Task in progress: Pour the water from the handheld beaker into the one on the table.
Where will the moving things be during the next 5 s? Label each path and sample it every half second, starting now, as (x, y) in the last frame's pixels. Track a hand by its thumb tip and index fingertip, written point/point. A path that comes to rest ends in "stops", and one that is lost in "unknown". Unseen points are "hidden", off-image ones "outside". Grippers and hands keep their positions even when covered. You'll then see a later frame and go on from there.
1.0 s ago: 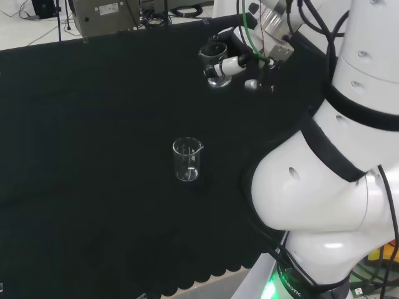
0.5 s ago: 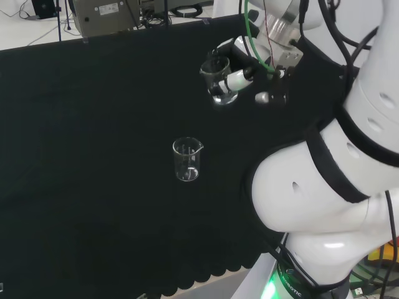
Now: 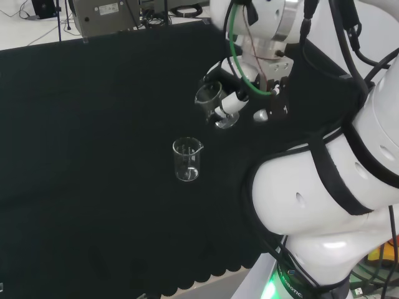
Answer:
clear glass beaker: (217, 105) (218, 120) (216, 123) (214, 126) (213, 129) (213, 130) (211, 128) (210, 127) (208, 126) (206, 125) (205, 128)
robot hand: (211, 118)/(203, 82) (213, 133)/(200, 100) (211, 136)/(200, 104) (209, 139)/(199, 108) (208, 143)/(198, 112) (209, 143)/(199, 113) (206, 141)/(199, 113) (205, 141)/(198, 112) (203, 140)/(197, 112) (200, 139)/(195, 111) (199, 143)/(194, 114)

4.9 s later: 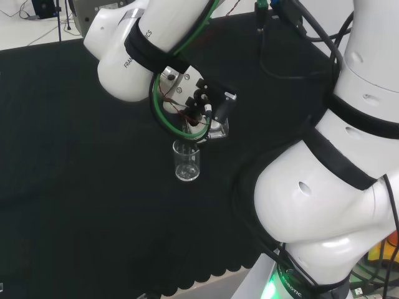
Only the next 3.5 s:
robot hand: (199, 142)/(195, 113) (198, 146)/(192, 117) (199, 146)/(192, 117) (199, 146)/(193, 117) (199, 146)/(193, 117) (200, 144)/(193, 115) (203, 140)/(194, 111) (206, 136)/(195, 106)

